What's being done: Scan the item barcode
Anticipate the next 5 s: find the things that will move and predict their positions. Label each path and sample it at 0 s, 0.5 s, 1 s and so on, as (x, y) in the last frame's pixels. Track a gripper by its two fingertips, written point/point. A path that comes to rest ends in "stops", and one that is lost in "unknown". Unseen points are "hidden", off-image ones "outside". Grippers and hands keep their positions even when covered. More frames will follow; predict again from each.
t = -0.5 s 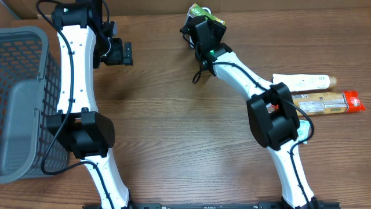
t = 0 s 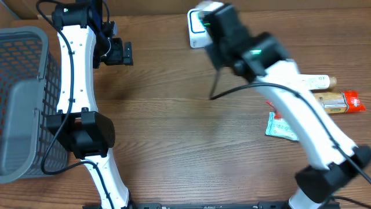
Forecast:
robot's right gripper: (224, 45)/(225, 44) (302, 81)/(303, 82) (292, 85)/(299, 111) (309, 53)/(327, 82) (318, 93)/(349, 114) (331, 78)/(366, 95) (306, 90)/(340, 93) (286, 113)/(316, 113) (279, 117)/(309, 116) stops

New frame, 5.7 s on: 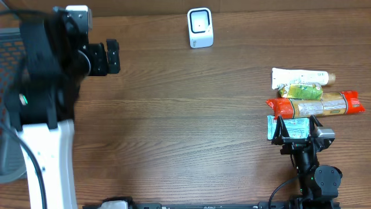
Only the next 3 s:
robot's left gripper: (75, 45)/(115, 45) (86, 89)/(124, 90) (94, 115)/(130, 115) (105, 122)/(137, 124) stops

